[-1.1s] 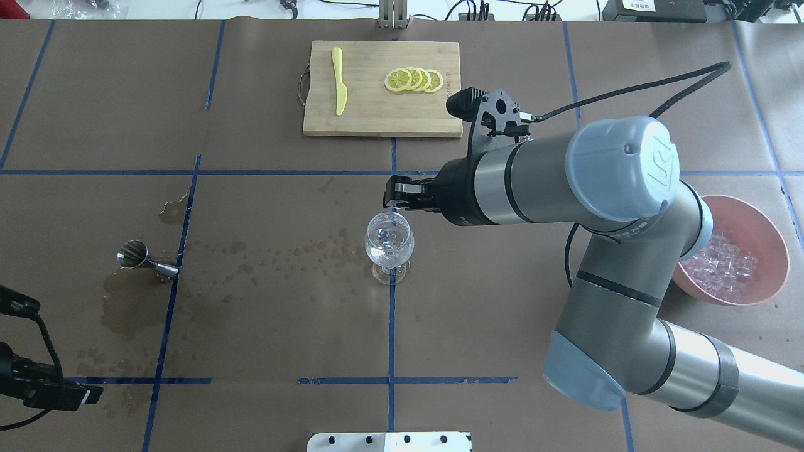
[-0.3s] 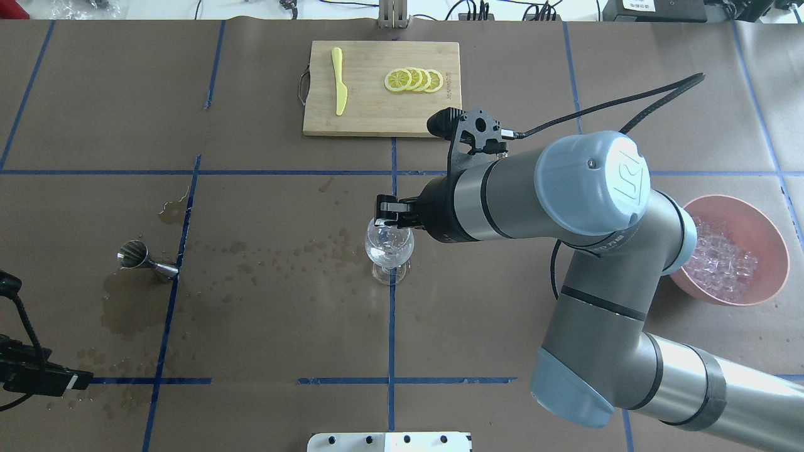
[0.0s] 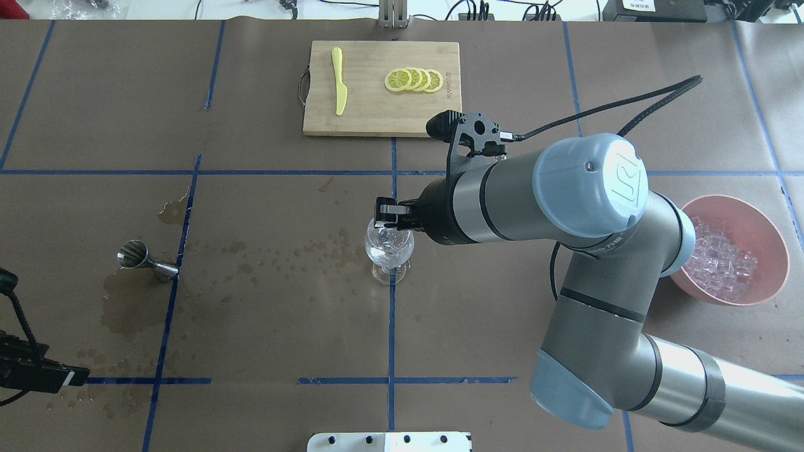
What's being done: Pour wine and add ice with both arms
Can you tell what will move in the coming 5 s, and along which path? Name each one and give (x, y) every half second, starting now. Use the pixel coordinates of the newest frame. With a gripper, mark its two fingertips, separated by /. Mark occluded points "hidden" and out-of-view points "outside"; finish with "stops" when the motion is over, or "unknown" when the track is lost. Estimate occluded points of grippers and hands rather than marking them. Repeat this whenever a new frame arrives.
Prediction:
robot's left gripper: (48, 353)/(86, 377) (43, 321)/(83, 346) (53, 275)/(96, 300) (24, 144)/(76, 174) outside outside outside outside outside outside outside
robot's right gripper: (379, 218)/(398, 220) (371, 217)/(404, 221) (369, 208)/(420, 215) (421, 175)/(480, 188) (502, 148)/(563, 156) (620, 133)/(681, 123) (730, 127)/(786, 111) (800, 135)/outside outside outside outside

